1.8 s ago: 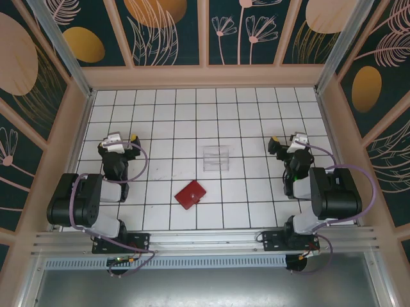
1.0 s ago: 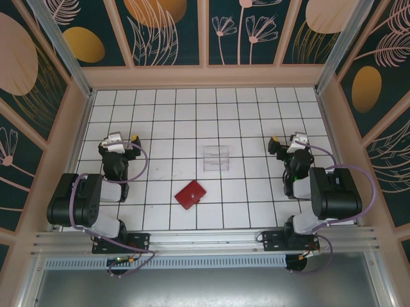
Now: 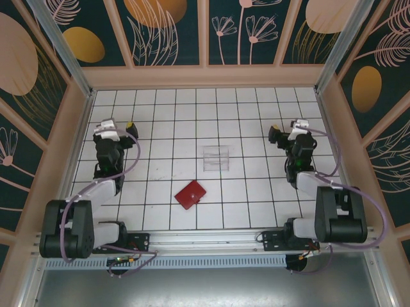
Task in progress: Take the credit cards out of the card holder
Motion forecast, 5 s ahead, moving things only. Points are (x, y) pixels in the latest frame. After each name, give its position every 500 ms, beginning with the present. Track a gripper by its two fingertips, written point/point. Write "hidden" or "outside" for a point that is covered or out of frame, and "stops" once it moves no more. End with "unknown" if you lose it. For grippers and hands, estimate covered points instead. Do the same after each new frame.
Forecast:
robot's left gripper: (106, 128)/(128, 123) (148, 137)/(164, 133) (167, 164)/(180, 163) (177, 185)/(187, 185) (176, 184)/(185, 182) (162, 186)/(169, 182) (162, 187)/(169, 184) (162, 187)/(169, 183) (166, 184)/(172, 181) (178, 191)/(179, 190) (181, 187)/(182, 187)
robot's right gripper: (277, 126)/(299, 127) (245, 140)/(262, 140) (213, 172)/(225, 173) (201, 192)/(210, 192) (192, 191)/(198, 188) (189, 193)/(196, 189) (188, 195)/(194, 191) (187, 198)/(194, 193) (189, 196)/(193, 193) (191, 188)/(192, 186) (190, 189)/(191, 188)

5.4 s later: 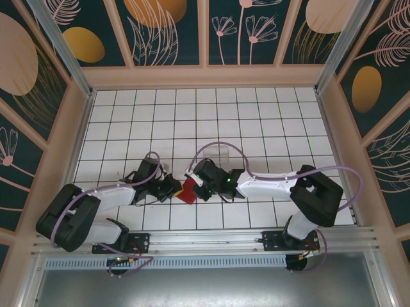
red card holder: (190, 189) (190, 189) (190, 189) (190, 189) (190, 189) (191, 188) (193, 185) (194, 183) (195, 183) (197, 184) (202, 186)
robot's left gripper: (182, 190)/(183, 189) (183, 189)/(184, 188) (183, 189)/(184, 188) (183, 189)/(184, 188) (182, 189)/(184, 187) (178, 185)/(183, 183) (181, 185)/(192, 183) (185, 185)/(197, 183) (185, 184)/(195, 182) (185, 183)/(189, 182) (187, 188)/(188, 188)
robot's right gripper: (194, 188)/(196, 185) (202, 188)/(210, 184) (189, 179)/(204, 180) (198, 188)/(208, 190) (203, 190)/(207, 190) (203, 186)/(203, 186) (204, 177)/(204, 177) (204, 173)/(204, 173) (205, 174)/(205, 174) (216, 178)/(216, 178) (223, 179)/(223, 179)

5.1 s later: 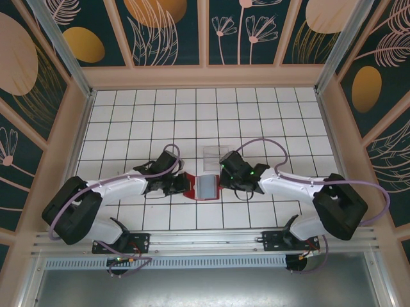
robot's left gripper: (188, 188)/(189, 188) (181, 189)/(187, 187) (177, 183)/(182, 182) (175, 181)/(181, 180) (180, 185)/(184, 184) (187, 181)/(191, 180) (192, 182)/(196, 182) (193, 184)/(196, 183) (190, 193)/(193, 192) (190, 189)/(194, 188) (191, 187)/(195, 186)
robot's right gripper: (223, 179)/(223, 179) (223, 173)/(223, 173) (217, 170)/(217, 170) (195, 171)/(195, 171) (194, 171)/(194, 171) (217, 179)/(217, 179) (230, 189)/(232, 190) (220, 173)/(226, 174) (211, 194)/(215, 195) (216, 194)/(218, 194) (208, 186)/(211, 186)

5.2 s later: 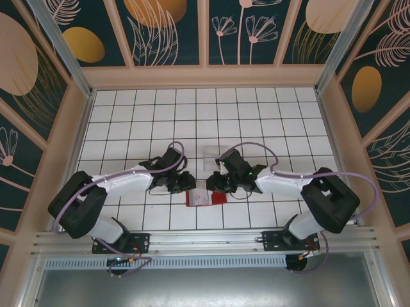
robot's right gripper: (206, 185)/(208, 186) (207, 191)/(209, 191) (207, 193)/(208, 193) (206, 192)/(207, 193) (207, 193)/(208, 193) (208, 192)/(209, 193) (211, 193)/(212, 193) (208, 187)/(211, 188) stops

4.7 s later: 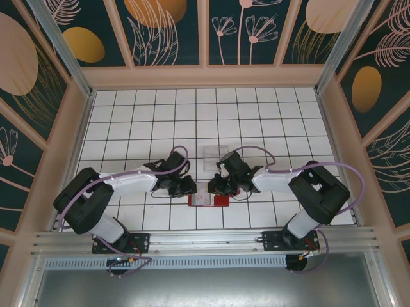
white patterned credit card: (203, 194) (203, 194) (204, 194) (206, 194) (206, 194) (207, 194) (208, 194) (209, 193) (210, 193) (211, 192) (214, 191)
robot's right gripper: (207, 189)/(209, 190) (208, 189)/(210, 189) (210, 187)/(213, 188) (209, 190)/(213, 190) (210, 192)/(213, 193) (209, 193)/(211, 194) (209, 193)/(211, 193) (210, 193)/(212, 193) (212, 193)/(213, 193) (214, 193)/(214, 193) (219, 192)/(219, 192)

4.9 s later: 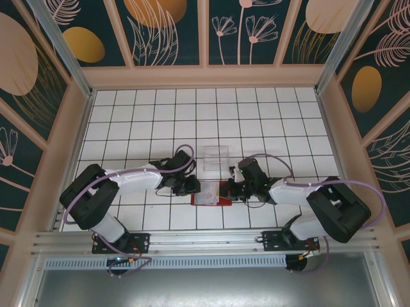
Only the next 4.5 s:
white patterned credit card: (212, 192) (220, 190) (218, 175) (221, 155) (220, 147) (218, 148) (217, 148) (217, 150) stops
robot's left gripper: (194, 192)/(198, 191) (192, 192)/(196, 191) (188, 190)/(193, 189) (187, 185)/(192, 183) (188, 183)/(193, 182) (187, 184)/(192, 183) (185, 187)/(189, 186) (185, 187)/(189, 186) (185, 187)/(189, 186) (183, 182)/(188, 181)
robot's right gripper: (217, 192)/(218, 192) (224, 190)/(224, 190) (222, 176)/(222, 176) (225, 158)/(225, 158) (225, 144)/(225, 144) (220, 142)/(220, 142) (221, 148)/(221, 148) (218, 151)/(218, 149) (218, 144)/(219, 138) (217, 133)/(222, 127)

